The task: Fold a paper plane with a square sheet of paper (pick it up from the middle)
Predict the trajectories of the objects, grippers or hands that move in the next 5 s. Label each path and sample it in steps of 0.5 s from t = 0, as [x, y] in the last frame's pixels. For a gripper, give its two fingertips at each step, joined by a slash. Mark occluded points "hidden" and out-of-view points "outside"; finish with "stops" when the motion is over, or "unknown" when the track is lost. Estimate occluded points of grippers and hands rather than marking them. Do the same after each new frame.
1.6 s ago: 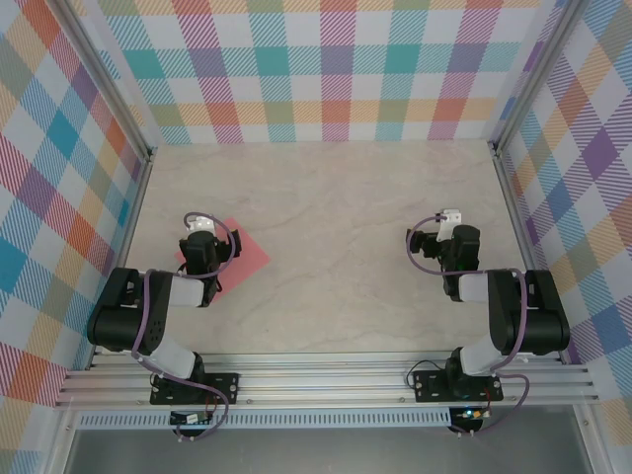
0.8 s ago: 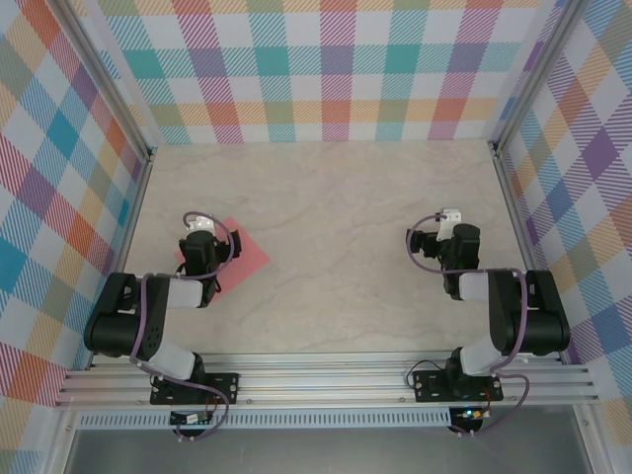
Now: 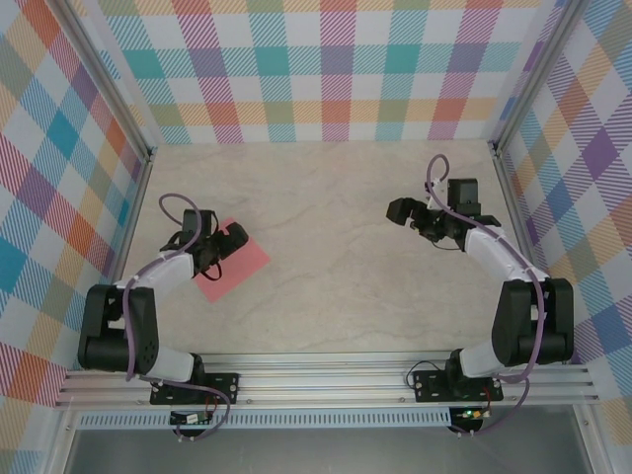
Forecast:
pink square sheet of paper: [222, 259] [254, 258] [285, 258] [285, 258] [285, 258] [311, 258] [333, 258] stops
robot's left gripper: [214, 255]/[240, 236] [229, 254]/[253, 234] [291, 257]/[318, 244] [250, 247]/[279, 231] [237, 261]/[266, 244] [249, 264]/[277, 248] [263, 261]/[290, 246] [267, 263]/[294, 249] stops
robot's right gripper: [388, 212]/[411, 224] [377, 223]/[398, 235] [372, 228]/[391, 240] [321, 235]/[338, 241] [295, 238]/[311, 243] [313, 254]/[330, 258] [342, 252]/[363, 256] [334, 245]/[356, 249] [339, 253]/[362, 261] [323, 246]/[356, 247] [321, 255]/[354, 253]

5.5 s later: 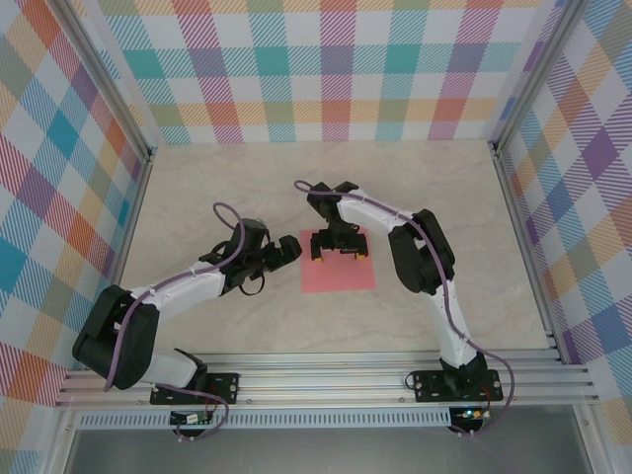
pink square sheet of paper: [337, 260] [337, 260] [337, 260] [337, 260] [337, 260] [338, 260] [337, 258] [331, 251] [319, 236] [328, 245] [337, 246]
robot's left gripper: [270, 263]/[297, 249] [270, 263]/[297, 249] [270, 263]/[297, 249] [269, 263]/[297, 249] [269, 263]/[297, 250] [268, 265]/[296, 252] [268, 265]/[296, 252] [268, 265]/[296, 252] [275, 258]/[297, 242] [294, 253]/[315, 238] [316, 252]/[329, 244]
robot's right gripper: [323, 260]/[355, 257] [324, 259]/[356, 257] [320, 256]/[353, 255] [321, 259]/[353, 258] [322, 259]/[350, 258] [323, 260]/[350, 258] [328, 258]/[345, 258] [325, 248]/[332, 249] [320, 234]/[327, 240] [333, 240]/[347, 251] [342, 242]/[355, 253]

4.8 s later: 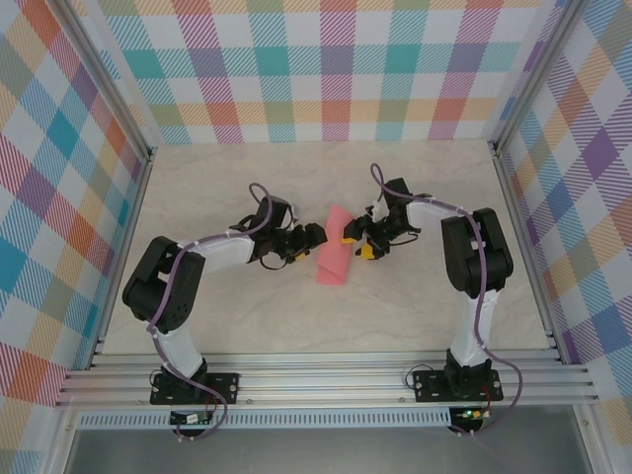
robot's left gripper: [310, 252]/[327, 241] [327, 244]/[332, 240] [339, 241]/[339, 241] [353, 244]/[353, 244] [341, 247]/[341, 247] [334, 241]/[334, 241] [332, 245]/[332, 245] [307, 242]/[318, 234] [292, 243]/[305, 235] stops
robot's right gripper: [342, 242]/[355, 253] [343, 244]/[356, 255] [355, 241]/[368, 254] [365, 232]/[378, 246] [359, 243]/[371, 254] [352, 237]/[364, 248] [345, 245]/[358, 254] [345, 247]/[359, 255] [341, 250]/[358, 256] stops

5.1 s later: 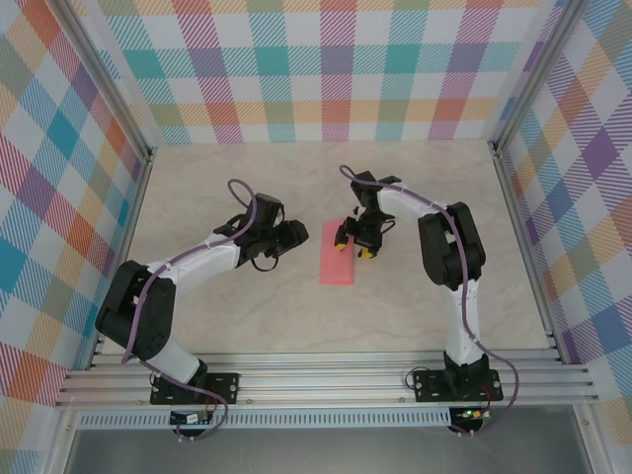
robot's left gripper: [291, 243]/[304, 236] [298, 246]/[308, 241] [319, 242]/[322, 241] [329, 248]/[329, 248] [328, 253]/[328, 253] stops
robot's right gripper: [340, 250]/[359, 257] [340, 251]/[359, 257] [340, 251]/[359, 257] [341, 251]/[359, 257] [341, 251]/[359, 257] [340, 248]/[359, 255] [348, 231]/[348, 231] [342, 243]/[342, 243] [350, 256]/[350, 256] [348, 250]/[348, 250] [350, 264]/[350, 264]

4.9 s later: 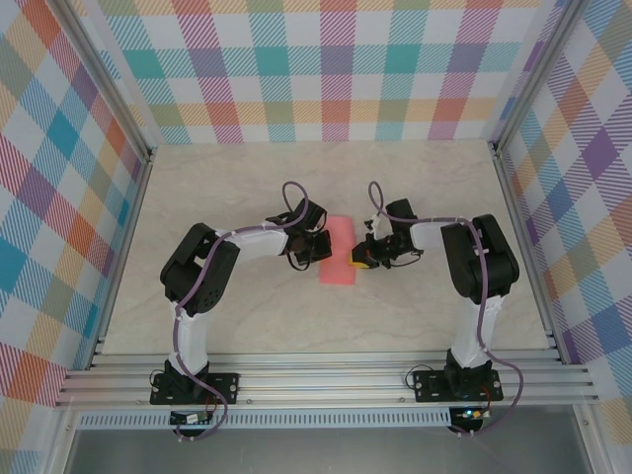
robot's right gripper: [350, 262]/[350, 262] [350, 259]/[350, 259] [351, 269]/[351, 269] [351, 263]/[351, 263] [350, 277]/[350, 277] [349, 275]/[349, 275] [351, 284]/[351, 284] [348, 234]/[348, 234] [351, 248]/[351, 248] [351, 239]/[351, 239] [353, 239]/[353, 239]

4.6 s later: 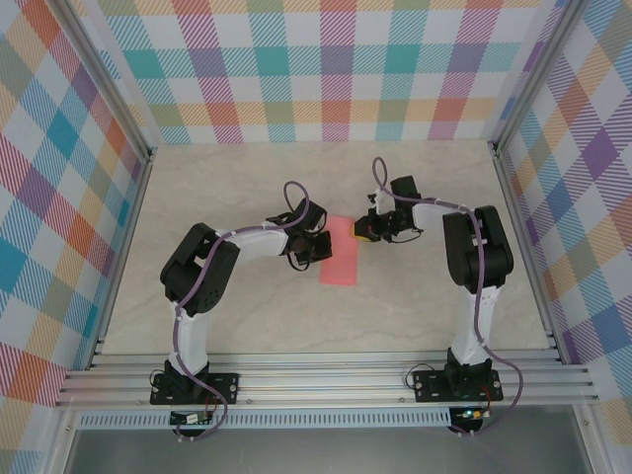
robot's right gripper: [352, 235]/[352, 235] [353, 239]/[353, 239] [352, 225]/[352, 225] [352, 232]/[352, 232] [352, 225]/[352, 225] [353, 226]/[353, 226] [355, 220]/[355, 220] [355, 225]/[355, 225] [357, 225]/[358, 225] [347, 273]/[347, 273] [350, 286]/[350, 286]

